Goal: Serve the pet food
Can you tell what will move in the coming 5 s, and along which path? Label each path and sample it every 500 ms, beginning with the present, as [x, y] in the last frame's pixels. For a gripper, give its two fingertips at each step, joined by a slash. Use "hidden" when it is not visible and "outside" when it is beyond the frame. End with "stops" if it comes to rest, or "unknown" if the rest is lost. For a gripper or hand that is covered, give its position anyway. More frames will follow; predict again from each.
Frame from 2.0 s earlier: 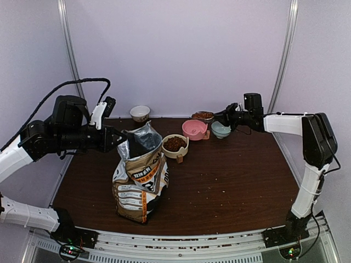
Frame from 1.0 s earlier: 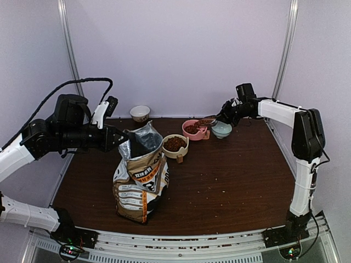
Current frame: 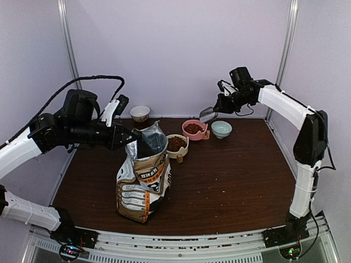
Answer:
pet food bag: [144, 175] [156, 179] [162, 184] [164, 190] [160, 191] [156, 188] [153, 186] [149, 183] [142, 178] [122, 170] [111, 167]
metal scoop: [210, 114] [209, 115] [192, 157] hidden hidden hidden [186, 161] [189, 149] [191, 131] [194, 117] [203, 116]
robot's left gripper: [136, 137]/[136, 137] [164, 144]/[164, 144] [176, 151]/[177, 151] [185, 163]/[185, 163] [186, 166]/[186, 166] [167, 156]/[167, 156] [162, 153]/[162, 153] [151, 148]/[151, 148] [135, 140]/[135, 140] [102, 132]/[102, 132] [91, 128]/[91, 128]
robot's right gripper: [214, 110]/[216, 110] [226, 115]/[227, 115] [199, 158]/[201, 158] [182, 182]/[184, 182] [177, 185]/[179, 186] [193, 167]/[193, 169] [203, 159]/[203, 160] [209, 148]/[209, 150] [213, 128]/[212, 130] [208, 118]/[208, 119] [214, 116]/[214, 117]

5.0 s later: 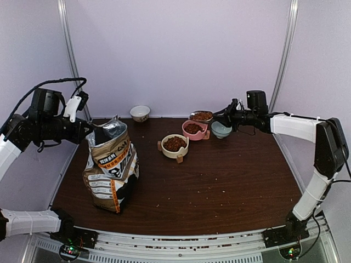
pet food bag: [111, 167] [112, 167] [114, 167] [119, 168] [125, 170] [134, 176] [143, 181] [147, 183] [144, 180] [142, 178] [140, 176]
metal scoop: [203, 116] [205, 117] [208, 117] [213, 115] [216, 113] hidden hidden hidden hidden [182, 159] [186, 145]
robot's left gripper: [91, 128]/[91, 128] [94, 128]/[94, 128] [98, 128]/[98, 128] [104, 129]/[104, 129] [137, 138]/[137, 138] [163, 152]/[164, 152] [177, 161]/[177, 161] [175, 160]/[175, 160] [159, 151]/[159, 151] [150, 145]/[150, 145] [146, 142]/[146, 142]
robot's right gripper: [214, 116]/[214, 117] [213, 115]/[214, 116] [215, 113]/[216, 114] [219, 110]/[220, 111] [222, 107]/[223, 107] [212, 151]/[213, 151] [173, 183]/[175, 182] [159, 178]/[161, 179] [187, 159]/[187, 160] [199, 159]/[199, 160] [206, 146]/[205, 148]

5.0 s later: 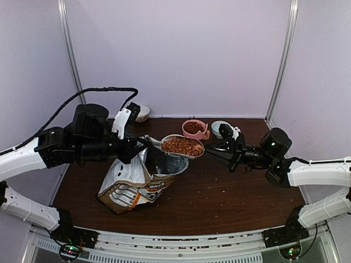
pet food bag: [141, 176] [127, 168] [120, 167] [120, 167] [121, 167] [122, 167] [123, 167] [139, 174] [154, 173] stops
metal scoop: [185, 147] [192, 115] [190, 121] [191, 124] [192, 128] [193, 131] [198, 129] [224, 147] [231, 159] [243, 164] [255, 169]
robot's left gripper: [146, 143]/[147, 143] [115, 129]/[115, 129] [101, 128]/[101, 128] [103, 129]/[103, 129] [105, 129]/[106, 129] [107, 128]/[107, 128] [109, 129]/[109, 129] [134, 140]/[134, 140] [154, 138]/[155, 138] [150, 135]/[150, 135] [148, 135]/[148, 135]
robot's right gripper: [205, 147]/[204, 149] [211, 118]/[210, 120] [202, 120]/[202, 122] [197, 130]/[198, 131] [197, 130]/[198, 131] [200, 128]/[201, 129] [204, 126]/[205, 127] [238, 137]/[239, 138] [241, 159]/[242, 160] [245, 160]/[254, 168] [261, 159]/[278, 166]

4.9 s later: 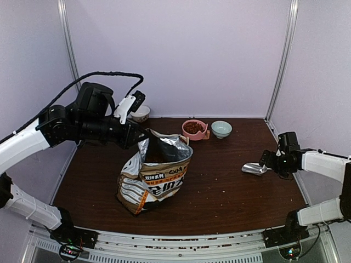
pet food bag: [154, 172] [154, 172] [154, 172] [154, 172] [154, 172] [156, 174] [179, 191] [181, 179] stops
metal scoop: [256, 169] [250, 170] [244, 171] [240, 172] [243, 172] [238, 173] [242, 172] stops
robot's left gripper: [148, 135]/[148, 135] [147, 136]/[147, 136] [146, 136]/[146, 136] [146, 136]/[146, 137] [146, 137]/[146, 137] [149, 139]/[149, 139] [183, 156]/[185, 157] [150, 118]/[160, 125] [135, 125]/[143, 134] [150, 131]/[152, 141] [159, 132]/[159, 141]
robot's right gripper: [260, 161]/[277, 169] [258, 160]/[268, 163] [238, 180]/[249, 181] [235, 158]/[250, 161] [185, 146]/[198, 149] [188, 152]/[188, 152] [175, 142]/[175, 142] [174, 123]/[184, 121] [219, 157]/[228, 144] [205, 175]/[215, 160] [199, 176]/[210, 162]

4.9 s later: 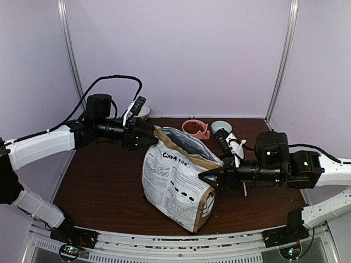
robot's left gripper: [157, 133]/[158, 141] [162, 132]/[162, 135] [140, 145]/[140, 145] [124, 137]/[126, 145] [144, 124]/[148, 137] [160, 124]/[164, 138] [175, 127]/[179, 140] [203, 142]/[206, 156] [210, 146]/[211, 155] [211, 154]/[211, 155] [210, 154]/[210, 155]
robot's right gripper: [199, 176]/[210, 163] [202, 171]/[208, 164] [212, 161]/[212, 161] [213, 158]/[217, 149] [222, 158]/[226, 148] [217, 152]/[219, 146] [218, 150]/[218, 150] stops

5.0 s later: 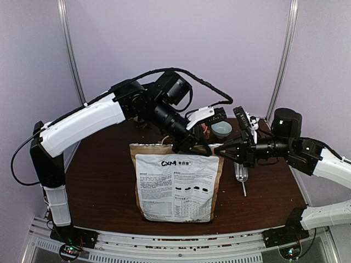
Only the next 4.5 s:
robot's left gripper: [210, 154]/[210, 155] [210, 154]/[210, 155] [200, 153]/[200, 154] [200, 154]/[200, 154] [197, 152]/[198, 156] [191, 149]/[192, 152] [199, 152]/[199, 153] [197, 151]/[197, 153] [191, 152]/[191, 152] [187, 150]/[188, 152]
robot's right gripper: [215, 151]/[215, 149] [212, 151]/[212, 151] [213, 150]/[213, 150] [207, 153]/[207, 150] [205, 149]/[205, 149] stops

